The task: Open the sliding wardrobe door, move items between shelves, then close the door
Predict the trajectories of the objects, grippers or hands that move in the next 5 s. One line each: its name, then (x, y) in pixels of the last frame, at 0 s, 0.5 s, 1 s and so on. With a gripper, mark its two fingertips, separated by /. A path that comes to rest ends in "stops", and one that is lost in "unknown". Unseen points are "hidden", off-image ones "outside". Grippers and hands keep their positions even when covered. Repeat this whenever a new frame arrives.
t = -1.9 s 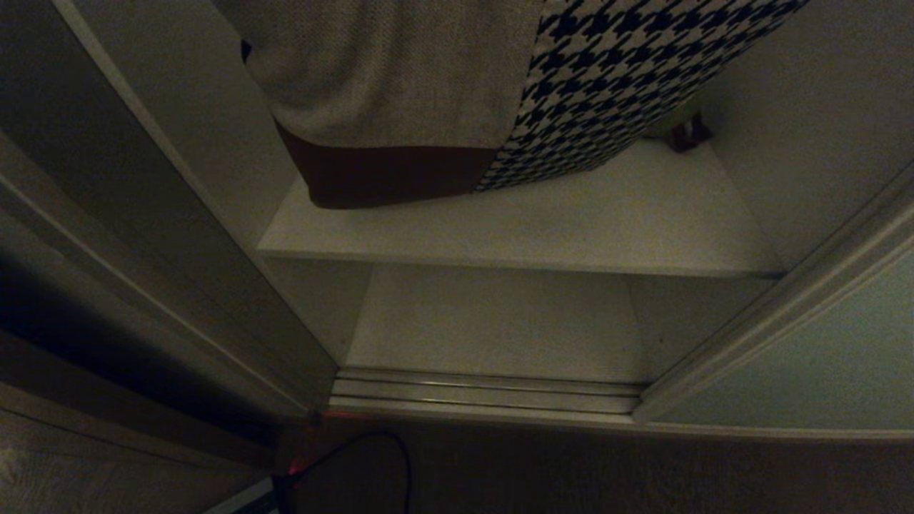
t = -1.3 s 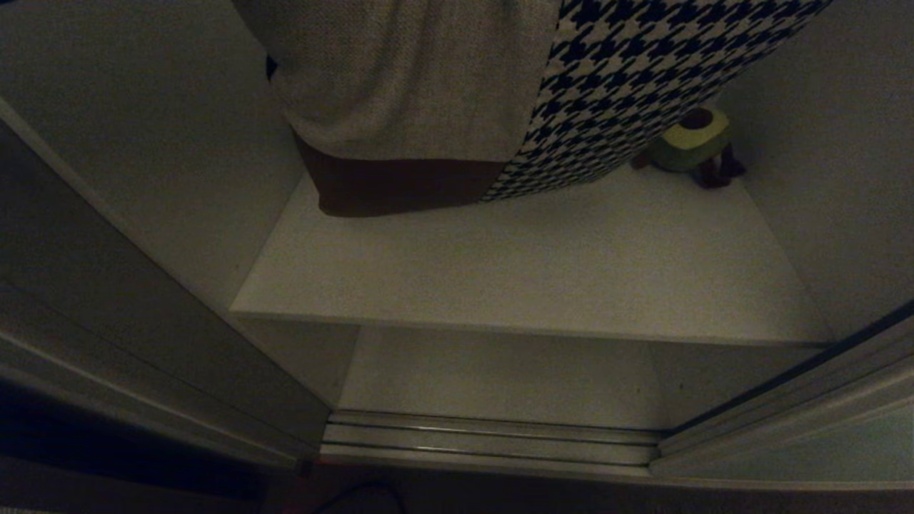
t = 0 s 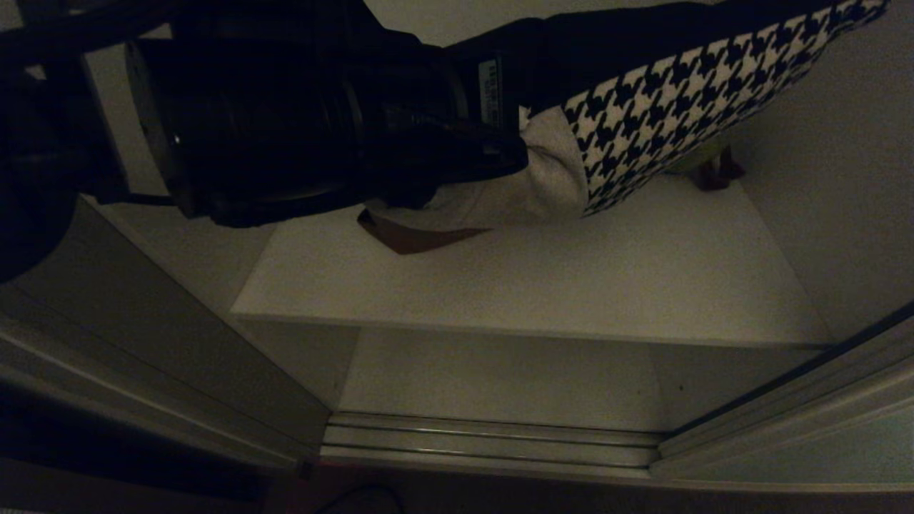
black patchwork pillow: (564, 121) (557, 171) (550, 221) (538, 206) (526, 192) (520, 186) (519, 187) (517, 188) stops
avocado plush toy: (678, 137) (678, 137) (678, 137) (685, 136) (691, 136) (695, 136) stops
left gripper: (571, 131)/(560, 109) (533, 188)/(523, 166) (494, 244)/(487, 224) (492, 232)/(487, 213) (491, 219)/(487, 202) (486, 207)/(482, 190) (480, 195)/(475, 179) (475, 184)/(467, 168) (467, 245)/(471, 218) (367, 288)/(372, 264) (252, 326)/(258, 308)

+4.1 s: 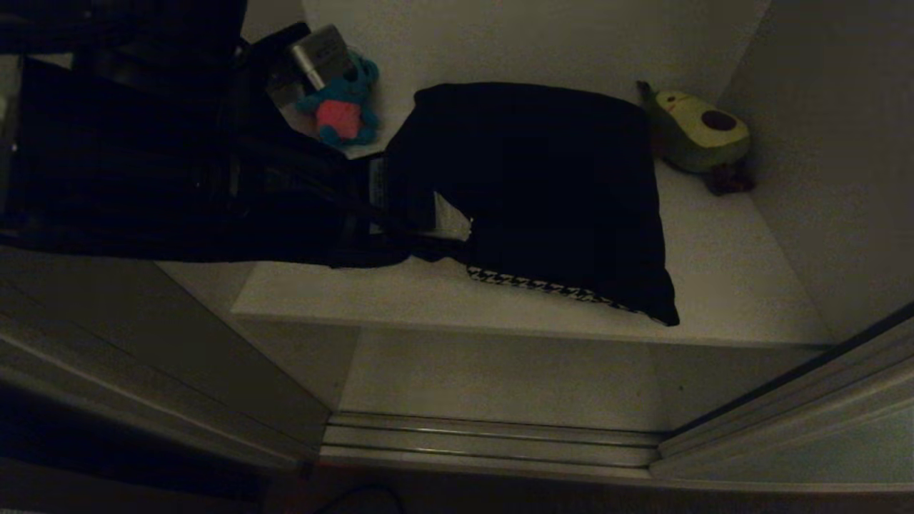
frosted sliding wardrobe door: (834, 425) (834, 425) (834, 425) (834, 425) (834, 425) (834, 425) (834, 425) (834, 425) (834, 425) (834, 424) (831, 397)
left gripper: (466, 254)/(471, 226) (351, 293)/(357, 270) (237, 332)/(243, 314) (114, 364)/(120, 351) outside outside outside outside outside outside outside

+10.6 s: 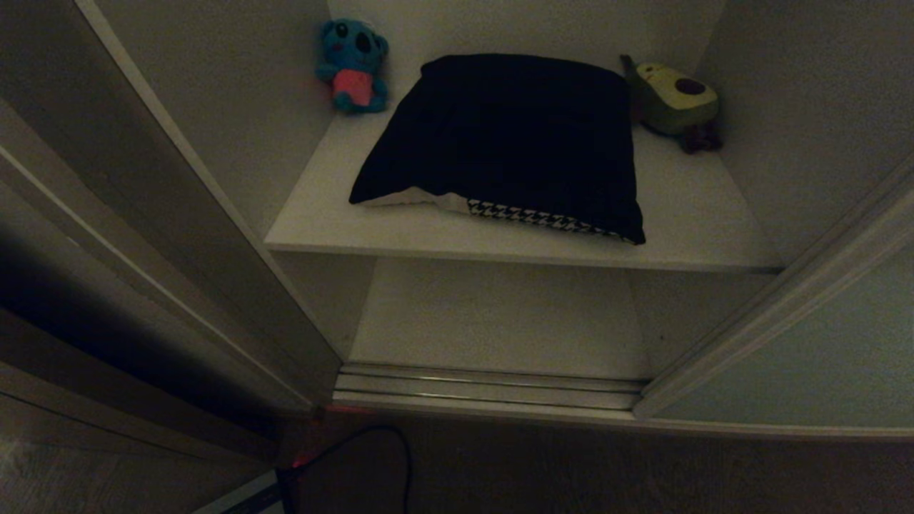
frosted sliding wardrobe door: (825, 341) (825, 341) (825, 341) (825, 341) (824, 340) (818, 326) (813, 309) (807, 291) (805, 286) stops
right gripper: outside outside outside outside outside (907, 184)/(903, 194) outside outside outside (900, 109)/(896, 120) (879, 110)/(874, 121)

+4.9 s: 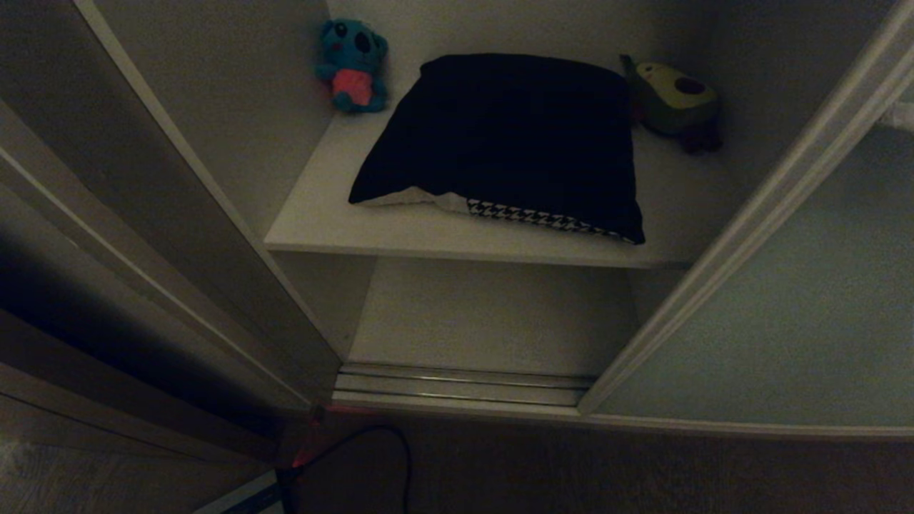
frosted sliding wardrobe door: (804, 283) (794, 264) (756, 233) (706, 216) (661, 206) (628, 201) (608, 200) (595, 197) (593, 197) (593, 197) (581, 195)
right gripper: (885, 110)/(880, 121) (834, 107)/(828, 119) (706, 106)/(701, 119) (810, 134)/(804, 151) outside outside outside outside outside outside outside

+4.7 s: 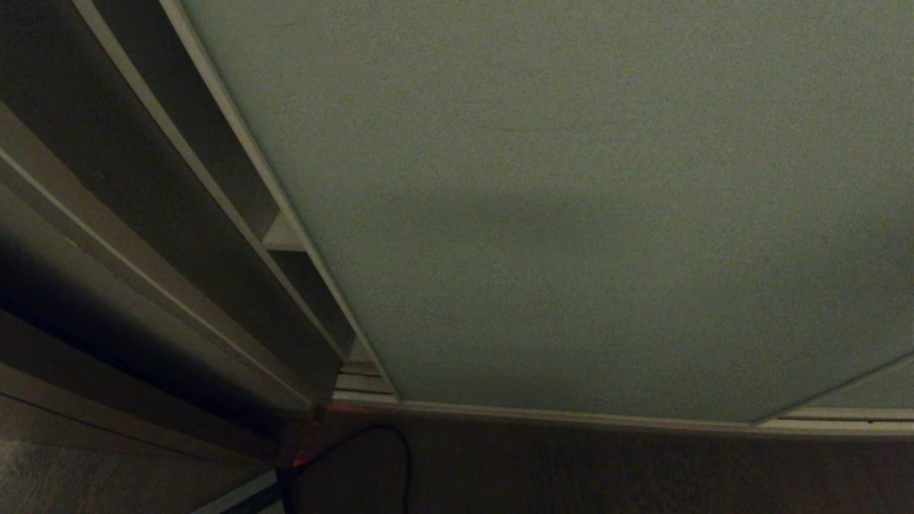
frosted sliding wardrobe door: (593, 197) (574, 194) (556, 192) (538, 189) (518, 185) (504, 183) stops

